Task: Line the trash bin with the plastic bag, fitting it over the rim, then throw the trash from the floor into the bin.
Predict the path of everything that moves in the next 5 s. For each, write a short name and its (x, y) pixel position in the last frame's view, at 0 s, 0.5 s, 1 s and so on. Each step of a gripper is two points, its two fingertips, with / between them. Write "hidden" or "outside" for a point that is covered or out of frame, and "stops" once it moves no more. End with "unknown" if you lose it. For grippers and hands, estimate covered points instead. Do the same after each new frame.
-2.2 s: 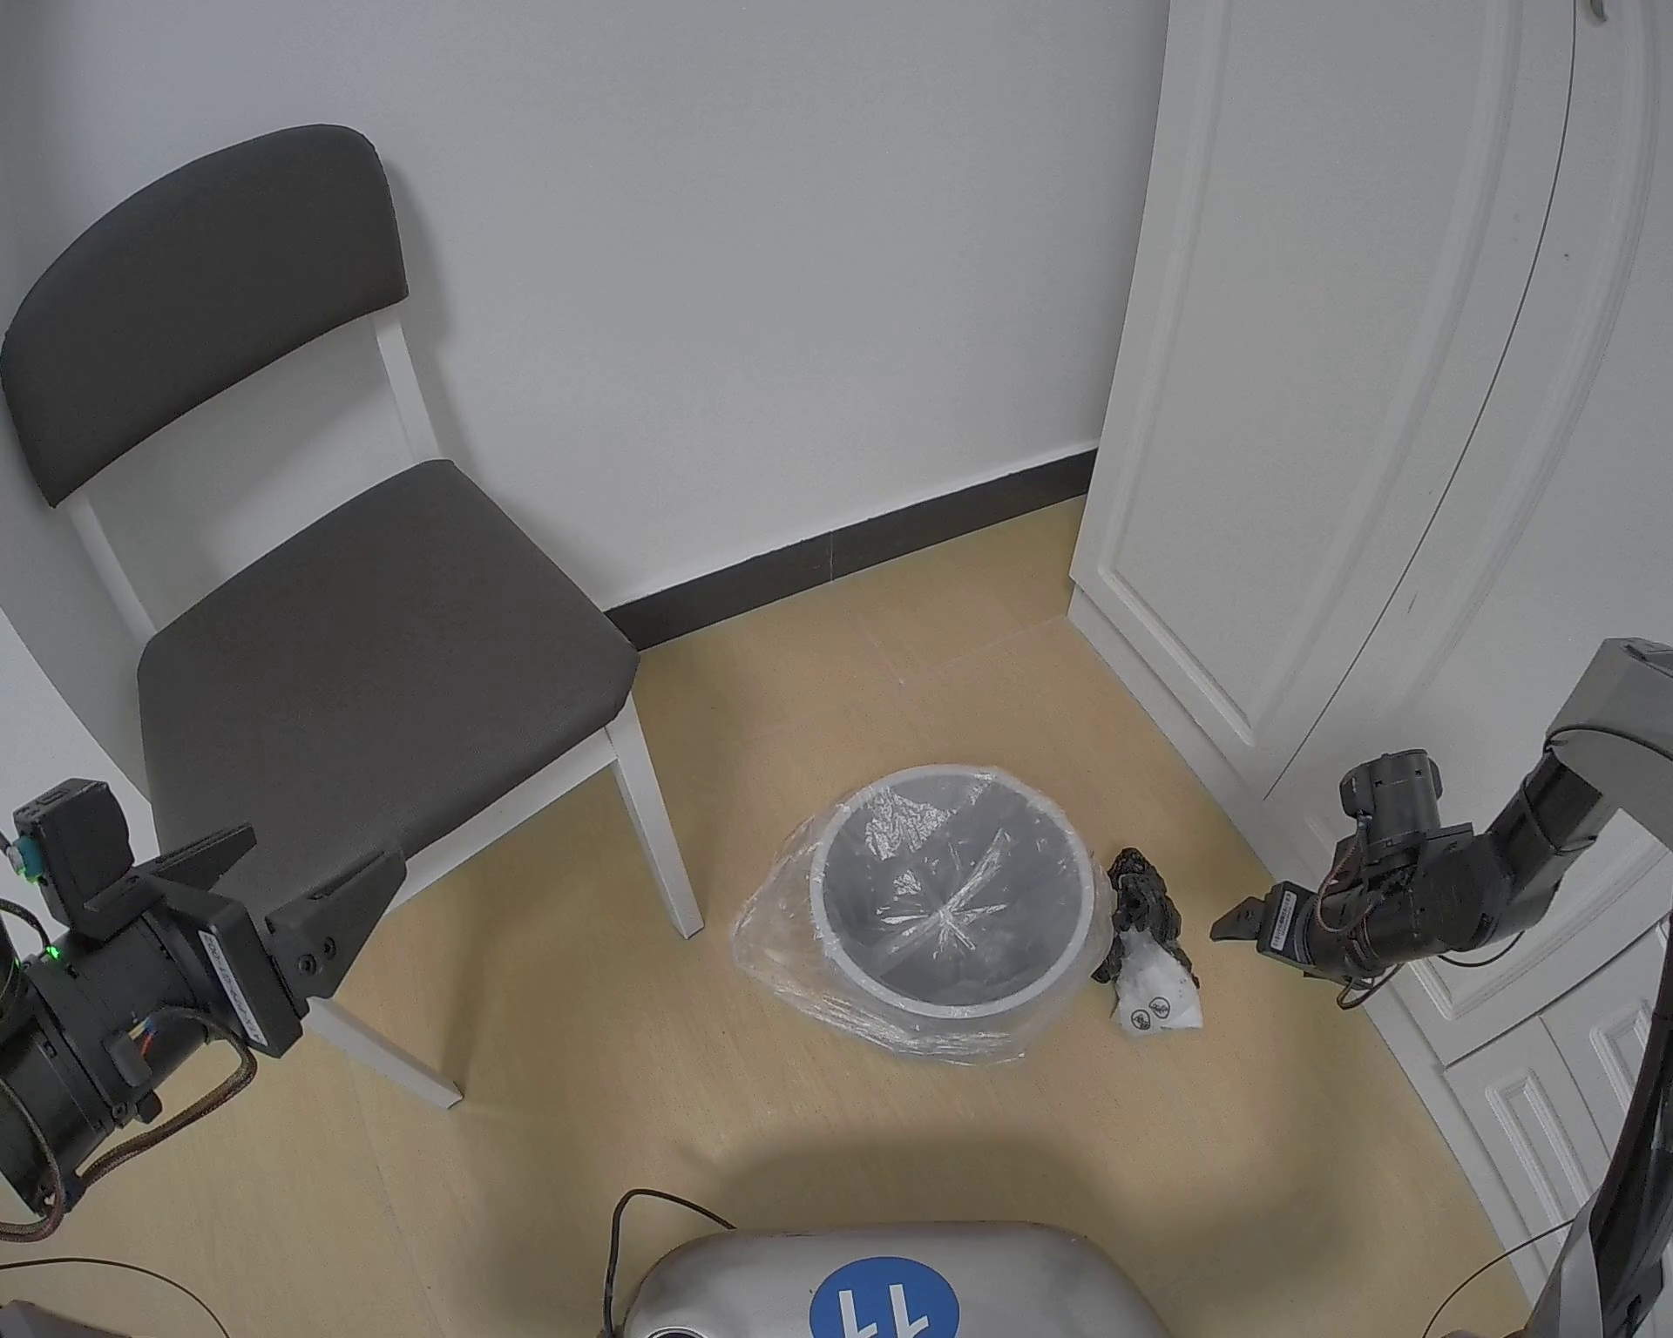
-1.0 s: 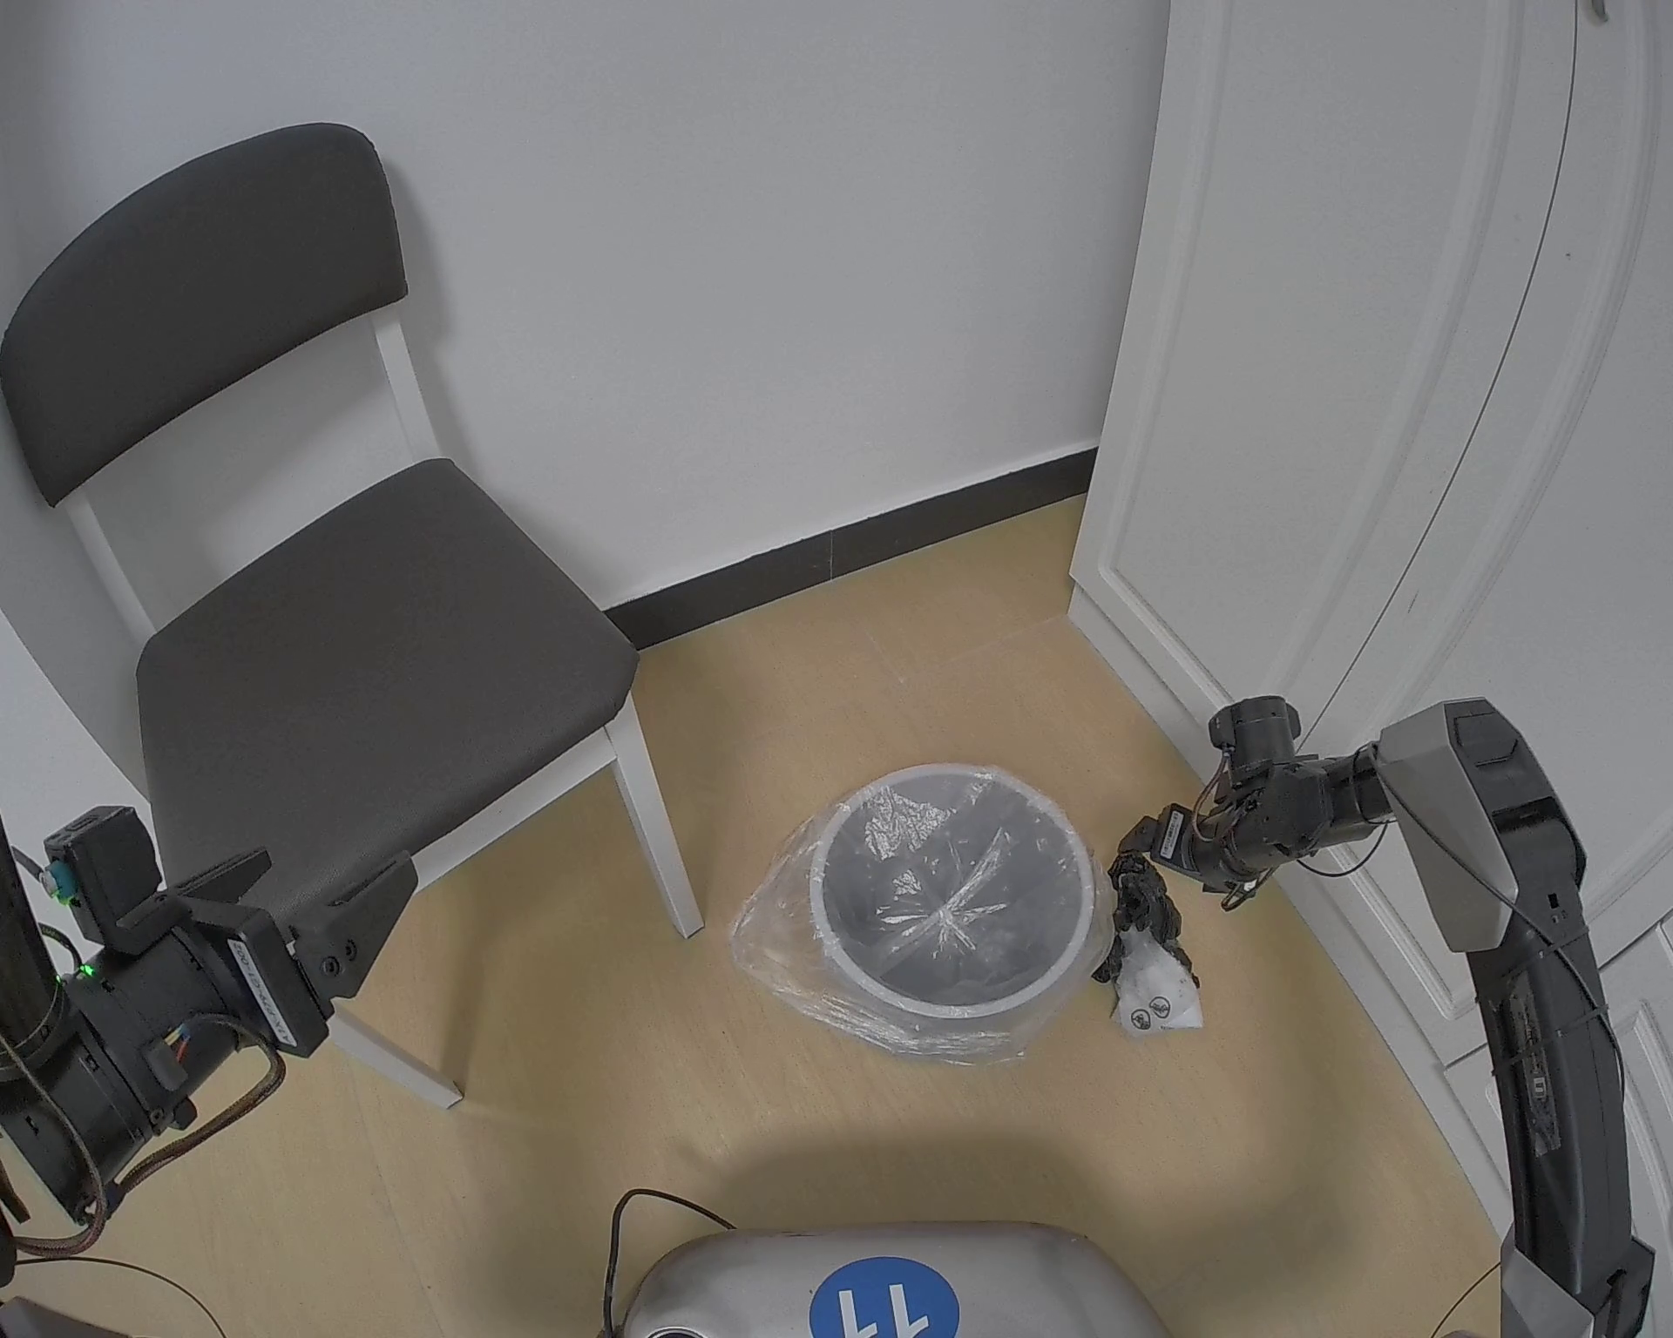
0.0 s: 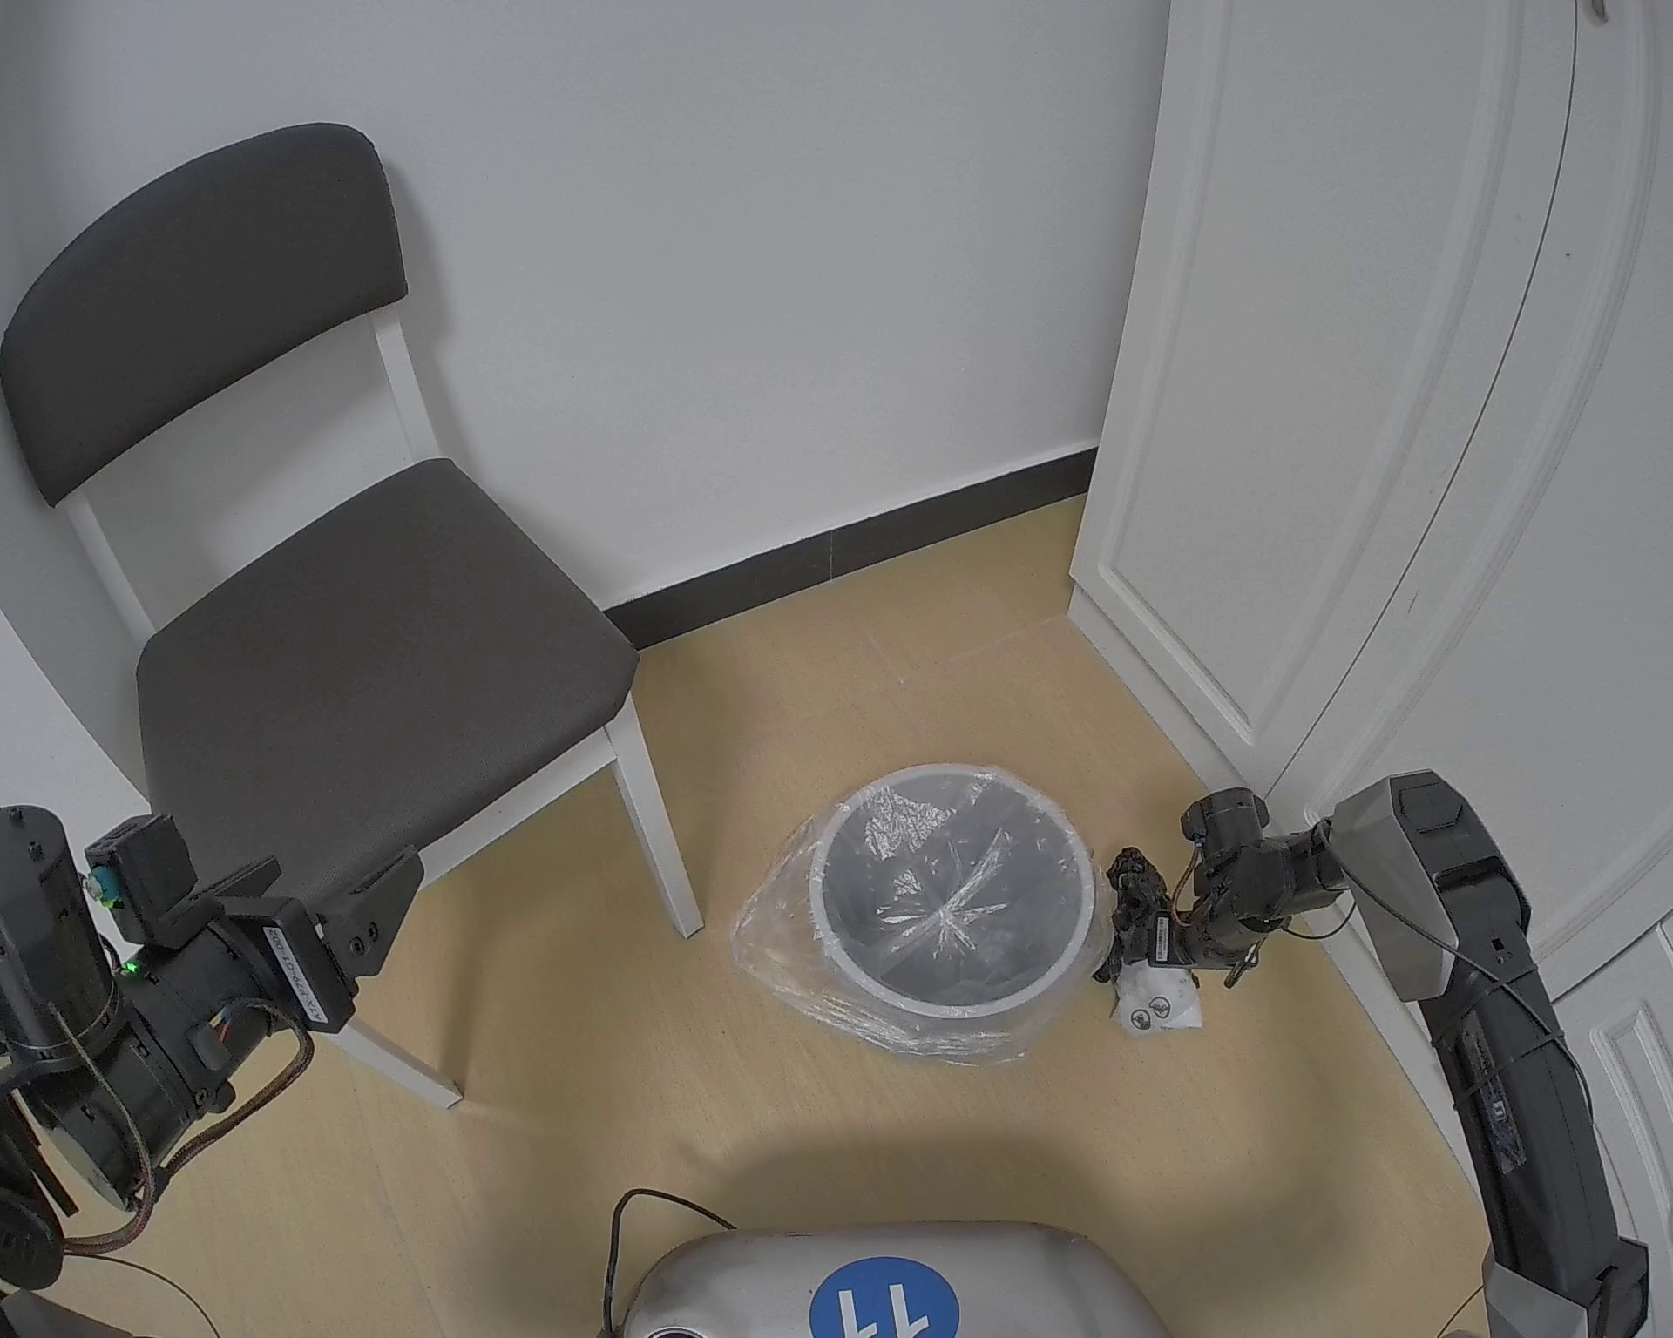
black and white crumpled plastic bags: (1148, 946) (1148, 946) (1147, 945) (1145, 944) (1160, 921) (1179, 894) (1191, 845) (1210, 695) (1095, 617) (1056, 617) (1020, 699)
robot's left gripper: (274, 865)/(409, 856) (277, 887)/(413, 885) (269, 891)/(403, 892) (266, 887)/(399, 887) (278, 895)/(414, 901) (314, 889)/(460, 917) (310, 753)/(460, 759) (275, 601)/(426, 575) (250, 582)/(407, 561) (239, 591)/(397, 579) (227, 586)/(384, 574)
robot's right gripper: (1134, 959)/(1218, 962) (1133, 977)/(1217, 978) (1123, 983)/(1206, 983) (1165, 983)/(1170, 983) (1174, 983)/(1179, 982) (1196, 939)/(1200, 939) (1206, 913)/(1211, 916) (1221, 754)/(1225, 757) (1118, 690)/(1124, 693) (1109, 737)/(1115, 736) (1051, 774)/(1057, 771)

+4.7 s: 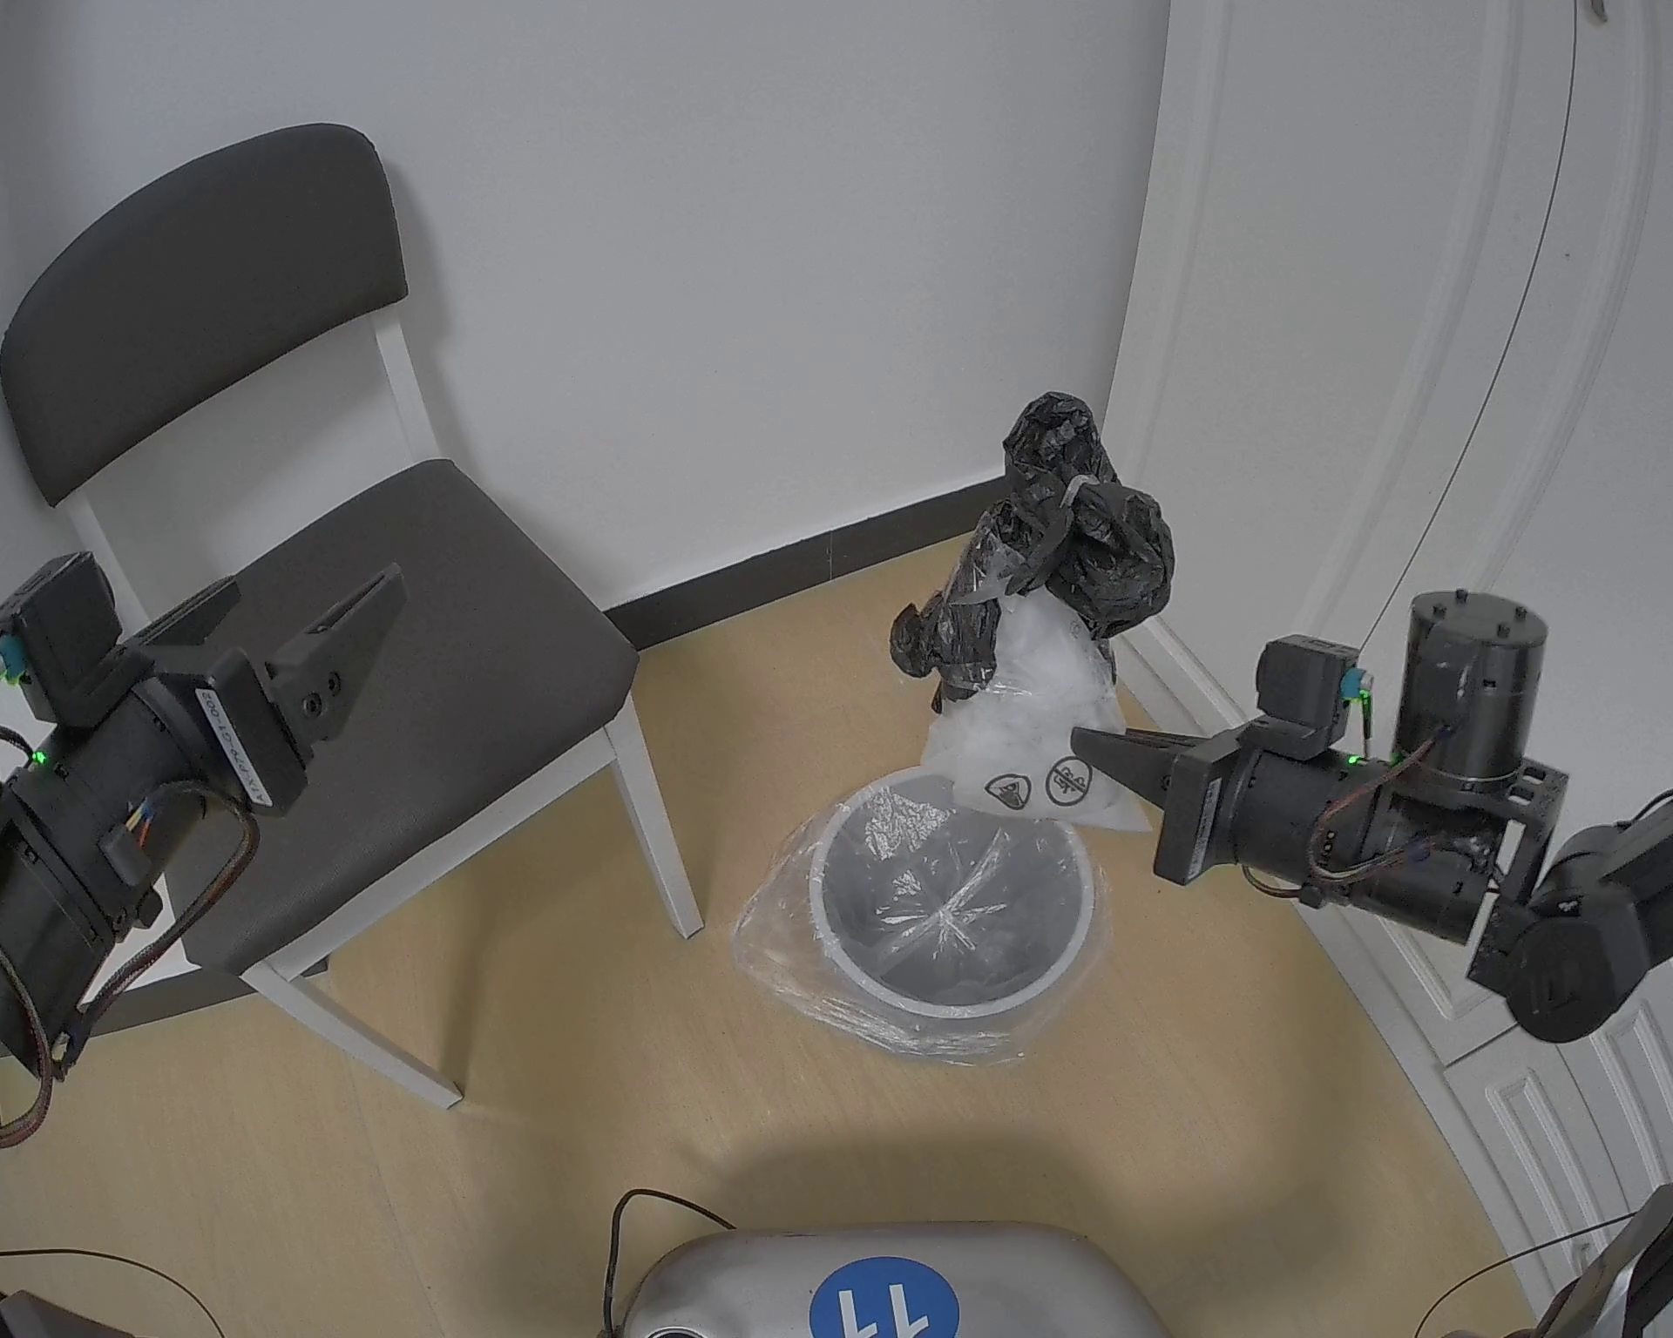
black and white crumpled plastic bags: (1038, 619) (1008, 752) (991, 824) (987, 847) (984, 855) (973, 870) (959, 878) (951, 847) (948, 872) (946, 897) (944, 912)
robot's left gripper: (234, 590)/(391, 578) (216, 583)/(371, 569) (204, 580)/(358, 563) (204, 584)/(357, 569) (203, 585)/(355, 570) (201, 585)/(353, 569) (198, 583)/(350, 566) (198, 591)/(353, 585) stops
robot's right gripper: (1079, 739)/(1085, 737) (1043, 843)/(1048, 840) (1026, 912)/(1032, 910) (1021, 926)/(1026, 923) (1022, 921)/(1027, 919) (1011, 941)/(1017, 938) (996, 946)/(1001, 943) (981, 916)/(986, 915) (978, 915)/(991, 911) (939, 922)/(1031, 895) (962, 873)/(1058, 845)

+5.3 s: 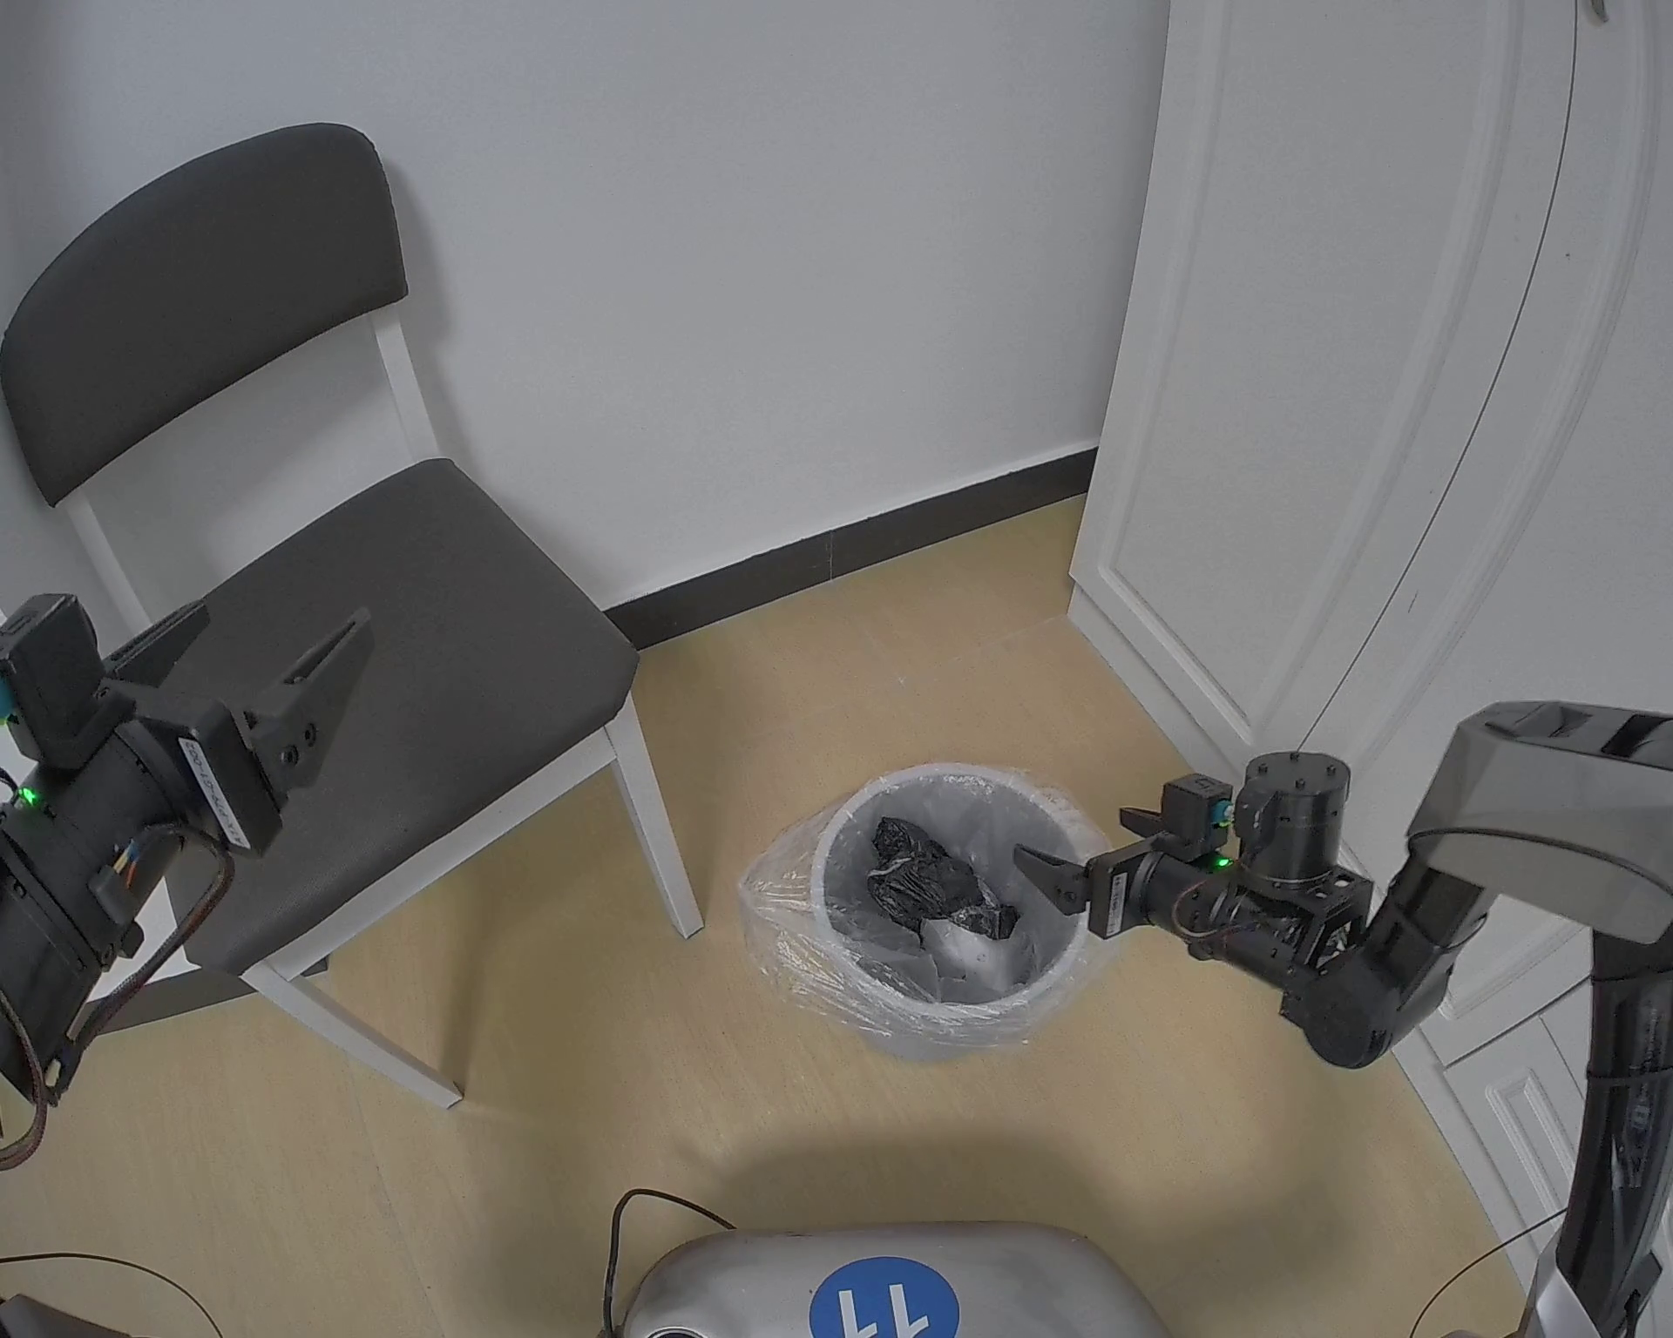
robot's left gripper: (203, 614)/(360, 623) (229, 700)/(392, 739) (327, 788)/(498, 861) (335, 800)/(515, 846) (164, 661)/(333, 661) outside/(104, 614) outside outside outside outside/(40, 1075) (46, 1116)/(144, 1143)
robot's right gripper: (1024, 851)/(1124, 816) (1143, 842)/(1251, 795) (1130, 848)/(1240, 798) (1229, 758)/(1340, 727) (1438, 673)/(1534, 684) (1659, 775)/outside outside outside outside (1670, 1028)/outside (1617, 1077)/outside

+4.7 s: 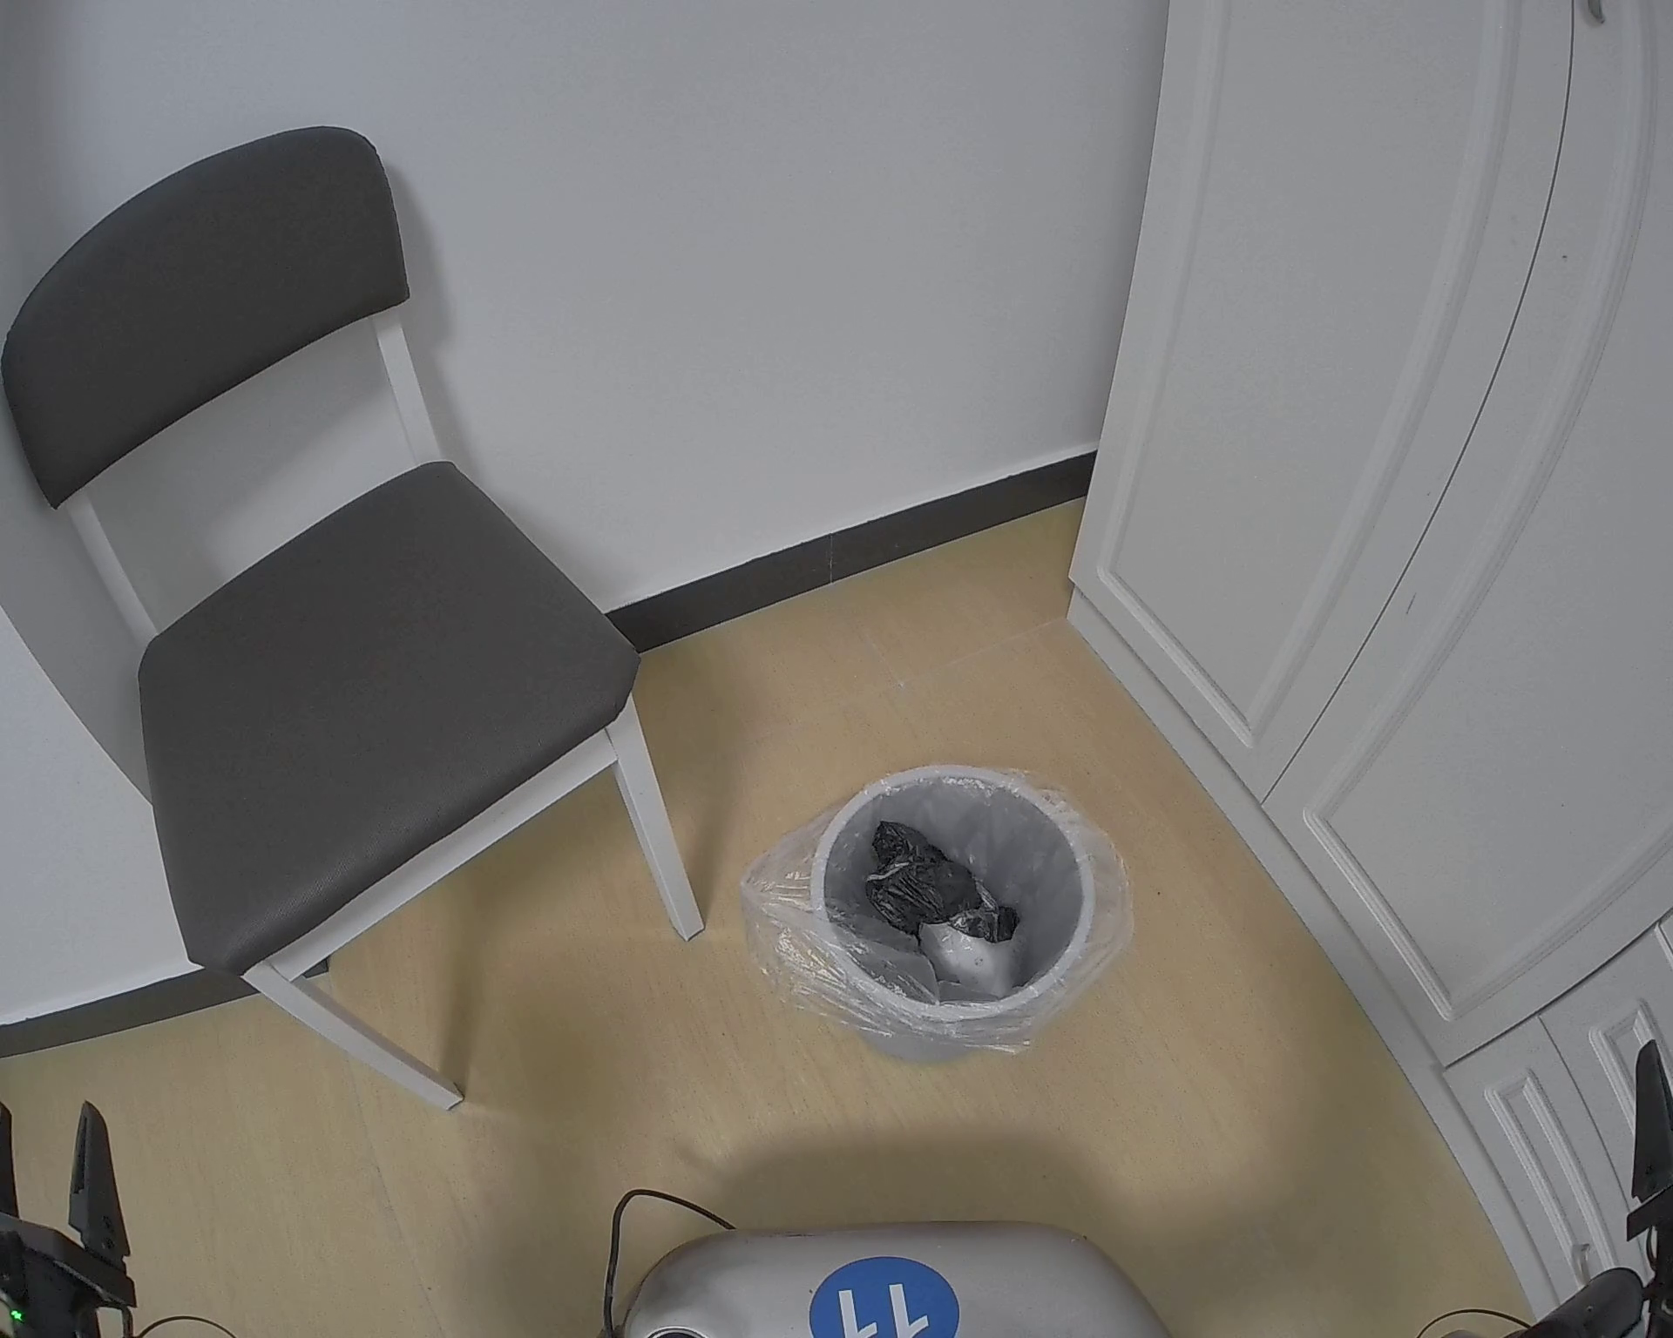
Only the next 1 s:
robot's left gripper: (4, 1111)/(88, 1107) (57, 1122)/(160, 1156) (73, 1121)/(193, 1182)
robot's right gripper: (1651, 1045)/outside (1604, 1091)/outside (1599, 1095)/outside

